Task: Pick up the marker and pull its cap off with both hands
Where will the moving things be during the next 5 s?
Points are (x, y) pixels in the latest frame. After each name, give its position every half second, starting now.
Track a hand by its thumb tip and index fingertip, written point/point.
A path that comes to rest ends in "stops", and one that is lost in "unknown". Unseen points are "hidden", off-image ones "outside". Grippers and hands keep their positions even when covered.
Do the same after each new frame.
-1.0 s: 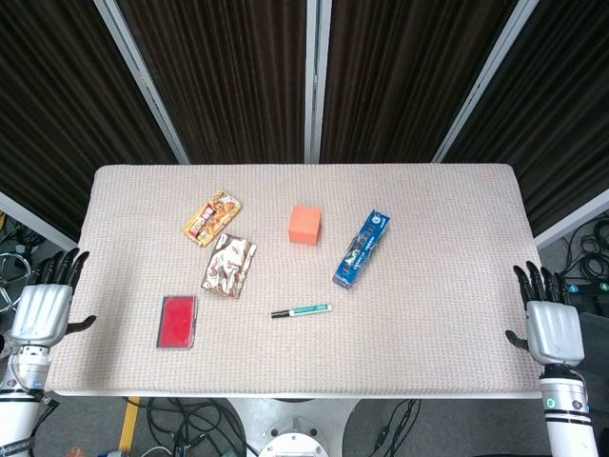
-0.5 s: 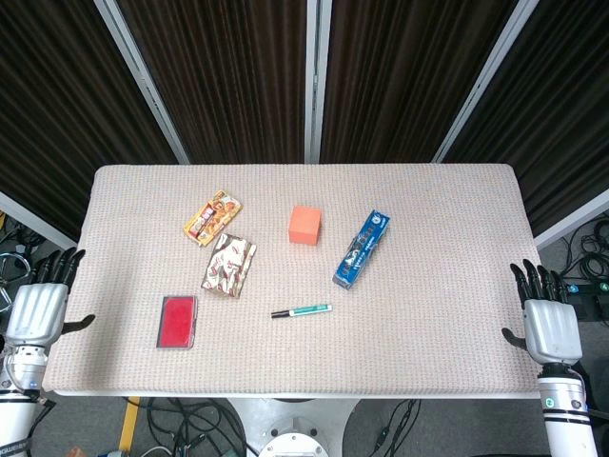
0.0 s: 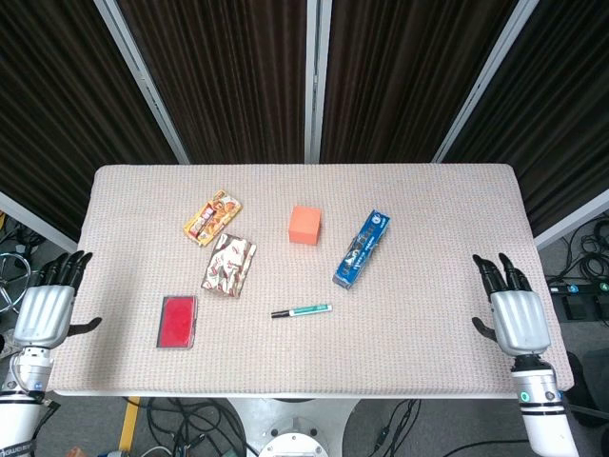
green and white marker: (305, 310) (305, 310) (305, 310) (305, 310) (305, 310) (305, 310) (307, 312) (308, 305) (320, 279) (330, 264) (320, 262)
black marker cap: (280, 314) (280, 314) (280, 314) (280, 314) (280, 314) (280, 314) (282, 318) (282, 309) (293, 282) (300, 265) (291, 263)
left robot hand: (101, 319)/(92, 253) (99, 319)/(88, 253) (96, 321)/(87, 256) (93, 325)/(85, 260) (91, 326)/(83, 262) (91, 328)/(82, 264) (90, 329)/(82, 267) (93, 327)/(85, 265) (122, 294)/(116, 247) (187, 279)/(187, 241) (235, 281)/(238, 248)
right robot hand: (473, 319)/(474, 255) (387, 318)/(371, 286) (350, 314)/(338, 293) (324, 312)/(312, 291) (317, 313)/(305, 293) (316, 315)/(305, 296) (316, 315)/(306, 297) (318, 308)/(308, 288) (330, 285)/(324, 263) (336, 276)/(335, 247) (332, 269)/(325, 245)

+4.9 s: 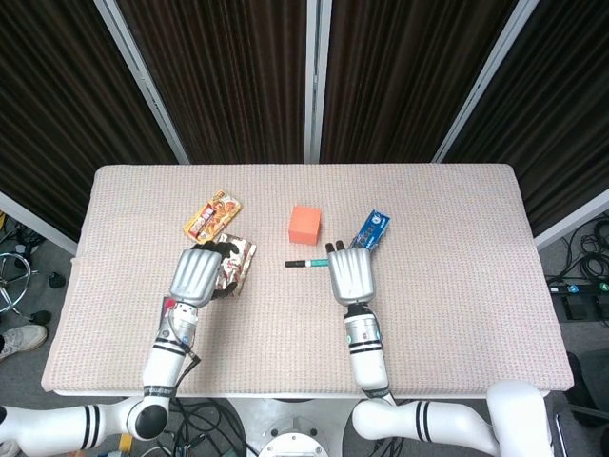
green and white marker: (324, 263) (303, 260) (284, 255) (278, 256) (278, 256) (278, 256) (277, 256) (287, 251) (310, 262) (326, 293) (330, 298)
black marker cap: (295, 264) (273, 261) (254, 257) (248, 258) (248, 258) (248, 258) (248, 258) (242, 256) (232, 275) (245, 298) (243, 301)
left robot hand: (235, 284)/(238, 250) (236, 272)/(239, 240) (239, 270)/(241, 240) (240, 270)/(242, 245) (245, 267)/(246, 248) (247, 264)/(247, 250) (247, 262)/(246, 252) (241, 261)/(238, 252) (232, 279)/(229, 270) (244, 303)/(241, 293) (237, 303)/(236, 285)
right robot hand: (336, 269)/(329, 246) (314, 267)/(307, 244) (294, 262)/(287, 239) (288, 263)/(281, 241) (287, 263)/(281, 241) (287, 263)/(281, 241) (287, 263)/(280, 240) (298, 258)/(292, 235) (324, 268)/(319, 247) (341, 298)/(336, 278) (337, 302)/(331, 279)

